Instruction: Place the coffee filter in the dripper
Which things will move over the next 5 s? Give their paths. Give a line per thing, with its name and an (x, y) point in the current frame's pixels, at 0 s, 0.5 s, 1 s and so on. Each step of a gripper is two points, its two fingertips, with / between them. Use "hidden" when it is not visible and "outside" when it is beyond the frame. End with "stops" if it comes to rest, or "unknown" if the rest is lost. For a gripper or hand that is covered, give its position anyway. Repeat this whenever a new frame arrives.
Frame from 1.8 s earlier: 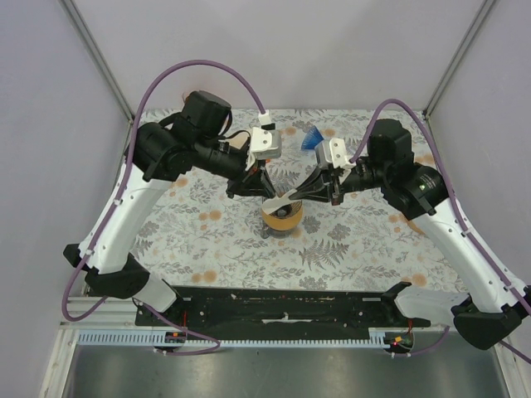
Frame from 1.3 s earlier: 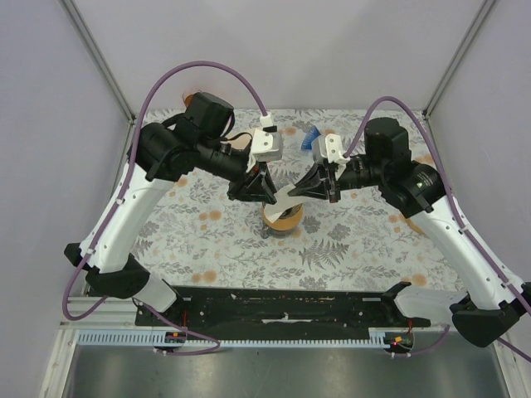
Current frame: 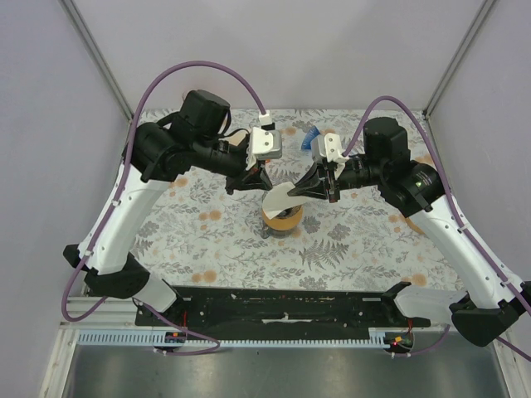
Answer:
white paper coffee filter: (280, 199) (281, 200) (281, 199) (281, 199) (281, 198) (282, 200) (277, 192) (274, 183) (271, 173) (267, 164) (265, 163)
robot's left gripper: (272, 187)/(272, 187) (274, 191)/(274, 192) (274, 193)/(274, 193) (271, 187)/(271, 187) (271, 189)/(271, 189) (273, 194)/(273, 196) (274, 194)/(274, 195) (266, 176)/(266, 176) (266, 171)/(266, 171) (262, 160)/(262, 160) (263, 157)/(263, 157)
robot's right gripper: (288, 191)/(288, 191) (289, 189)/(289, 189) (289, 189)/(289, 189) (289, 190)/(289, 190) (289, 190)/(289, 190) (289, 190)/(289, 190) (282, 181)/(282, 181) (270, 166)/(270, 166) (278, 162)/(286, 147) (259, 166)/(273, 150) (261, 162)/(264, 160)

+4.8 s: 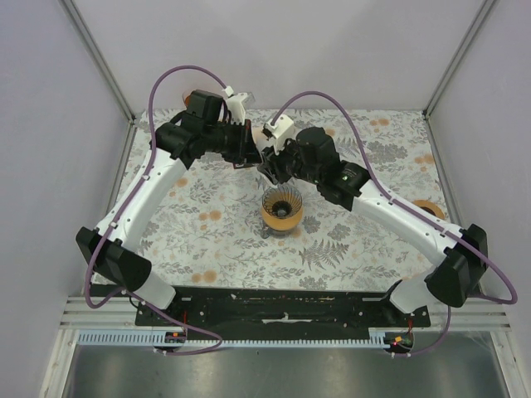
white paper coffee filter: (266, 164) (263, 162) (260, 166) (267, 164) (267, 164) (266, 160) (268, 157) (262, 149) (256, 140) stops
robot's left gripper: (262, 160)/(262, 160) (262, 156)/(262, 156) (262, 155)/(262, 155) (260, 156)/(260, 156) (260, 156)/(260, 156) (261, 157)/(261, 157) (254, 154)/(254, 154) (249, 149)/(249, 149) (240, 127)/(240, 127) (243, 134)/(243, 134) (243, 135)/(243, 135)
robot's right gripper: (259, 166)/(267, 159) (262, 162)/(265, 159) (265, 160)/(269, 156) (268, 156)/(271, 153) (264, 156)/(269, 152) (265, 150)/(265, 150) (282, 141)/(282, 141) (275, 134)/(275, 134) (267, 122)/(267, 122) (264, 123)/(264, 123) (262, 125)/(262, 125)

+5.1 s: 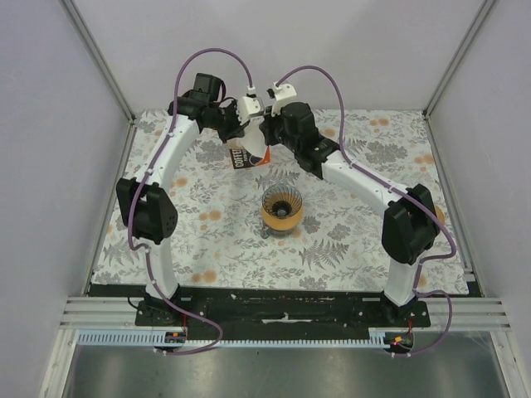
white paper coffee filter: (254, 139) (254, 142) (258, 143) (256, 139) (261, 134) (257, 141) (256, 142) (259, 140) (263, 139) (268, 141) (272, 144)
robot's left gripper: (243, 135)/(243, 135) (244, 138)/(244, 138) (242, 132)/(246, 147) (238, 123)/(247, 139) (242, 128)/(254, 135) (251, 136)/(251, 136) (253, 135)/(253, 135) (239, 130)/(248, 133) (243, 138)/(252, 141) (247, 136)/(247, 136) (243, 141)/(257, 148)
robot's right gripper: (261, 126)/(261, 126) (260, 129)/(260, 129) (259, 129)/(259, 129) (264, 127)/(264, 127) (268, 124)/(268, 124) (275, 131)/(275, 131) (264, 139)/(272, 135) (272, 136)/(272, 136) (272, 136)/(272, 136) (278, 133)/(278, 133) (287, 136)/(287, 136)

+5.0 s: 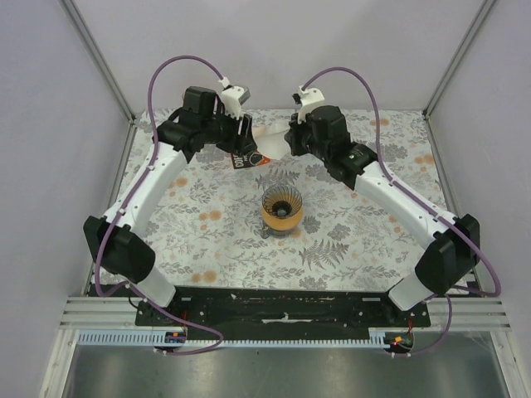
white paper coffee filter: (272, 143) (281, 185) (280, 201) stops
robot's left gripper: (243, 141)/(257, 148) (245, 142)/(259, 151) (253, 176)/(265, 184) (260, 179)/(271, 187) (262, 183)/(274, 190) (253, 182)/(267, 184) (256, 191)/(268, 191) (257, 196)/(266, 196) (260, 195)/(265, 195) (264, 194)/(264, 194) (265, 194)/(265, 194)
robot's right gripper: (287, 136)/(287, 136) (291, 175)/(291, 175) (286, 195)/(287, 195) (284, 188)/(293, 184) (293, 181)/(295, 180) (286, 202)/(286, 202) (278, 207)/(278, 207) (279, 209)/(279, 209) (278, 209)/(278, 209) (277, 208)/(277, 208) (278, 203)/(281, 202)

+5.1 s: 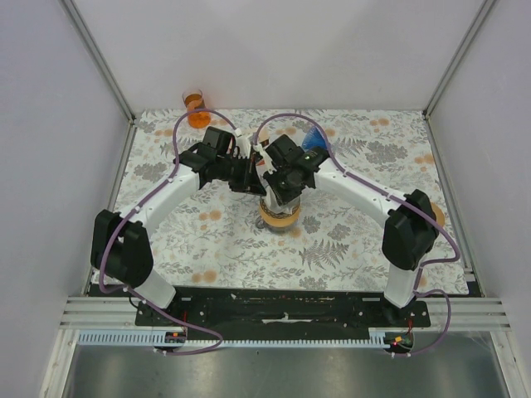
robot's right gripper: (278, 204)/(281, 202) (262, 193)/(267, 181) (287, 214)/(279, 189) (292, 221)/(278, 200) (296, 223)/(284, 205) (288, 216)/(285, 213) (289, 220)/(283, 212) (283, 213)/(282, 212) (287, 225)/(275, 202) (282, 204)/(282, 191) (288, 192)/(299, 177)

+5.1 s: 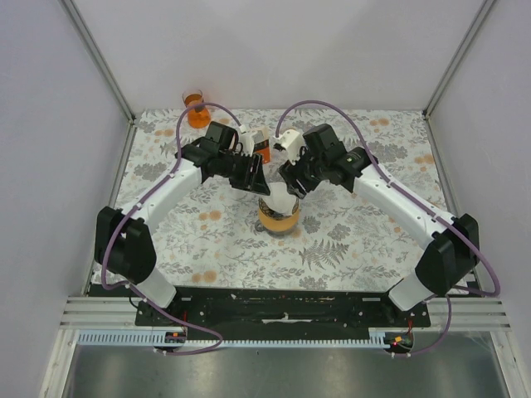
white paper coffee filter: (280, 198) (279, 199) (278, 199) (280, 196) (279, 198) (273, 202) (271, 200) (270, 199) (268, 197) (267, 195) (265, 194)
glass dripper with wooden collar: (278, 211) (278, 211) (278, 211) (278, 211) (277, 211) (273, 211) (271, 209) (270, 208) stops
robot's left gripper: (261, 191)/(269, 193) (259, 190)/(271, 193) (251, 180)/(264, 181) (251, 181)/(264, 183) (249, 186)/(261, 186) (249, 194)/(260, 192) (251, 192)/(259, 190) (248, 192)/(258, 191) (245, 188)/(255, 188) (252, 196)/(256, 196) (252, 194)/(252, 194)
robot's right gripper: (288, 191)/(299, 178) (283, 189)/(291, 180) (278, 194)/(280, 192) (278, 190)/(289, 178) (277, 195)/(277, 195) (272, 210)/(272, 210) (270, 207)/(270, 207) (268, 206)/(268, 206) (265, 204)/(265, 204) stops

